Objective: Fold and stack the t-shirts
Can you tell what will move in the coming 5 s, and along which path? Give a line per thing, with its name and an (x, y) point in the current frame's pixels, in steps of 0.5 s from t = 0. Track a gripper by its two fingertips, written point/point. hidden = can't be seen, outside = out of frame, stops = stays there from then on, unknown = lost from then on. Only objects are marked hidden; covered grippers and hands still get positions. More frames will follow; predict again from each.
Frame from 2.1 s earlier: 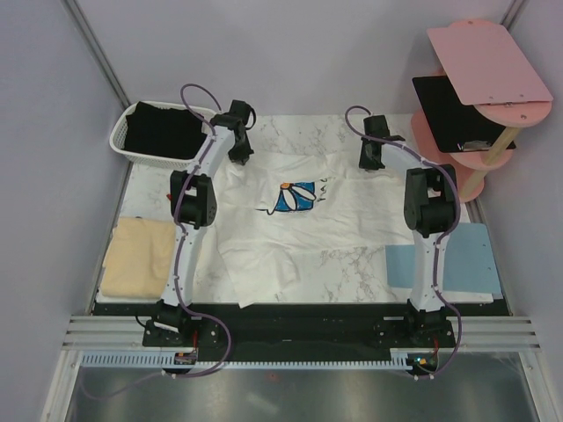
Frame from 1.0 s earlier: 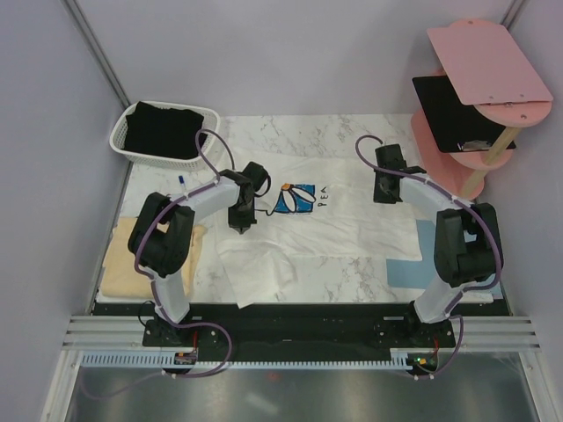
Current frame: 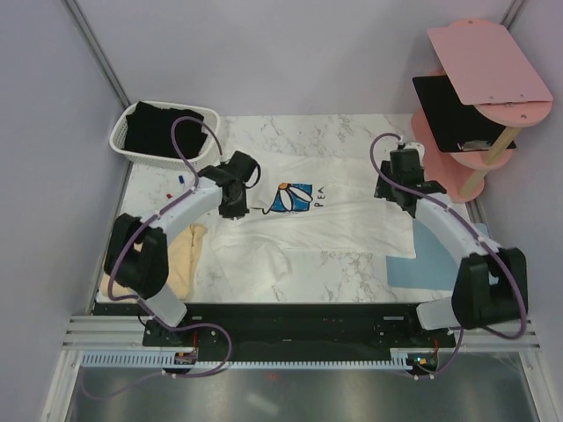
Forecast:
robot's left gripper: (234, 218)/(238, 217) (229, 262)/(252, 262) (230, 268)/(254, 268) (232, 269)/(255, 270) (239, 281)/(261, 283) (255, 286)/(276, 291) (275, 285)/(295, 289) (259, 283)/(276, 284) (253, 284)/(253, 284) (248, 271)/(248, 271) (236, 246)/(236, 246)
robot's right gripper: (381, 191)/(402, 194) (415, 220)/(433, 240) (397, 243)/(407, 264) (401, 252)/(406, 261) (404, 253)/(404, 253) (407, 244)/(407, 244) (406, 245)/(406, 245) (405, 244)/(405, 244) (405, 244)/(405, 244) (403, 245)/(403, 245) (410, 226)/(410, 226)

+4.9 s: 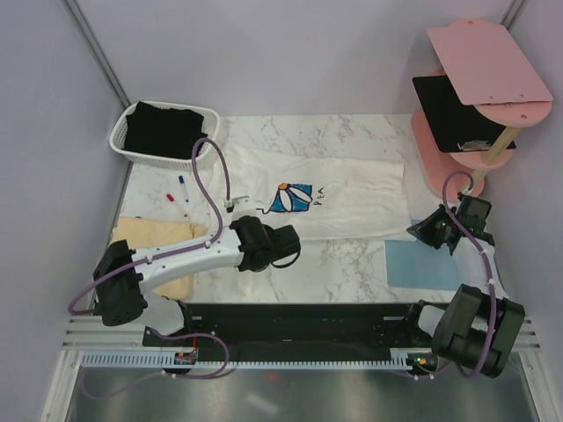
white t-shirt with flower print: (305, 203) (308, 199) (310, 193) (310, 190) stops
black clipboard: (463, 114) (463, 114) (463, 114) (464, 111) (461, 108) (463, 104) (449, 115) stops
robot's left gripper: (240, 250)/(240, 250) (229, 218)/(229, 218) (233, 191)/(233, 191) (236, 174)/(236, 174) (240, 155)/(253, 157) (220, 163)/(249, 165) (217, 194)/(244, 195) (217, 193)/(245, 192) (216, 199)/(243, 198) stops
robot's right gripper: (409, 229)/(409, 229) (404, 214)/(404, 214) (401, 200)/(401, 200) (393, 194)/(393, 194) (390, 189)/(392, 190) (385, 163)/(410, 174) (387, 162)/(414, 171) (386, 165)/(413, 174) (369, 167)/(395, 174) (361, 156)/(365, 156) (371, 135)/(371, 135)

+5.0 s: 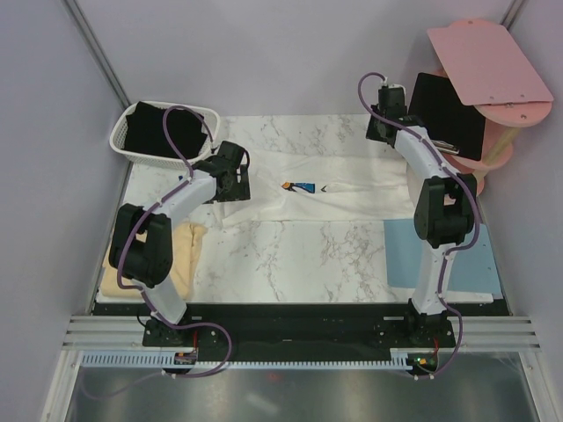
robot's left gripper: (214, 201)/(241, 198) (214, 202)/(241, 199) (214, 202)/(241, 200) (214, 203)/(241, 200) (207, 210)/(233, 204) (212, 194)/(236, 186) (224, 189)/(233, 187) (225, 180)/(225, 180) (228, 156)/(228, 156) (214, 162)/(236, 156) (237, 195)/(237, 195)
robot's right gripper: (373, 135)/(373, 135) (389, 140)/(389, 140) (385, 138)/(385, 138) (375, 126)/(375, 126) (349, 160)/(350, 160) (344, 176)/(345, 176) (343, 177)/(344, 177) (343, 178)/(345, 178) (343, 180)/(345, 180) (345, 182)/(347, 182) (360, 179)/(360, 179)

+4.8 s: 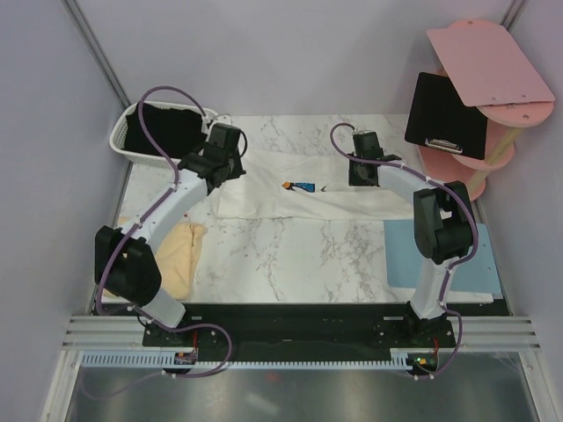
white t-shirt with flower print: (311, 186) (311, 186) (313, 184) (314, 184) (313, 189) (313, 192) (312, 193) (312, 194) (306, 208) (303, 214) (302, 215)
robot's left gripper: (234, 170)/(234, 170) (242, 210)/(242, 210) (243, 201)/(243, 201) (250, 179)/(250, 179) (246, 163)/(246, 163) (289, 174)/(289, 174) (333, 250)/(333, 250) (334, 253)/(334, 253) (309, 267)/(309, 267) (269, 278)/(269, 278) (255, 244)/(257, 244)
robot's right gripper: (355, 182)/(355, 182) (363, 173)/(363, 173) (364, 180)/(364, 180) (355, 195)/(355, 195) (343, 219)/(343, 219) (344, 187)/(344, 187) (361, 175)/(361, 175) (354, 182)/(354, 182) (334, 181)/(353, 183) (312, 162)/(330, 167) (295, 145)/(311, 149)

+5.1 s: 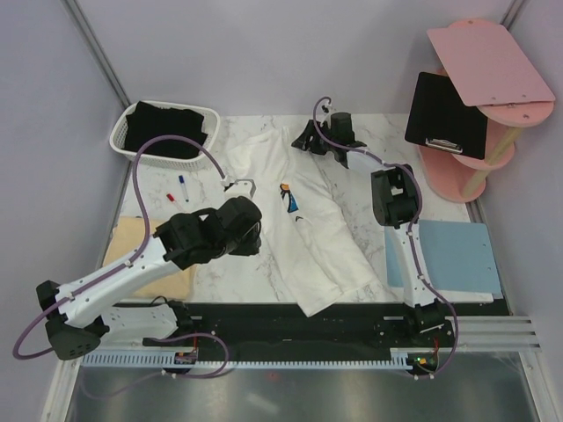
white t-shirt with flower print: (302, 215) (302, 215) (322, 208) stops
robot's left gripper: (252, 241)/(260, 242) (249, 242)/(268, 244) (260, 250)/(282, 253) (266, 255)/(290, 258) (267, 263)/(292, 265) (259, 259)/(282, 255) stops
robot's right gripper: (293, 147)/(303, 149) (297, 149)/(297, 149) (341, 144)/(341, 144) (339, 138)/(358, 147) (327, 183)/(348, 187) (335, 242)/(350, 244) (325, 264)/(336, 266) (319, 277)/(325, 278) (315, 273)/(315, 273) (330, 274)/(330, 274) (331, 279)/(349, 281)

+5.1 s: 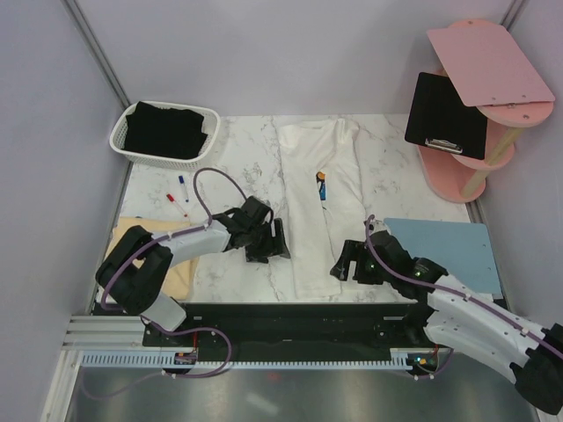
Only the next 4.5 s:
white t-shirt with flower print: (325, 207) (325, 207) (325, 207) (325, 207) (323, 207) (319, 197) (320, 181) stops
robot's left gripper: (268, 261)/(289, 256) (293, 276)/(312, 273) (288, 280)/(307, 277) (306, 289)/(307, 289) (294, 292)/(294, 292) (289, 258)/(289, 258) (294, 209)/(294, 209) (280, 191)/(306, 186) (263, 226)/(288, 222) (269, 232)/(290, 229)
robot's right gripper: (331, 272)/(354, 275) (349, 274)/(374, 280) (352, 279)/(375, 285) (353, 280)/(376, 285) (358, 283)/(358, 283) (351, 254)/(351, 254) (348, 205)/(348, 205) (333, 185)/(361, 186) (351, 200)/(376, 205) (353, 220)/(372, 227)

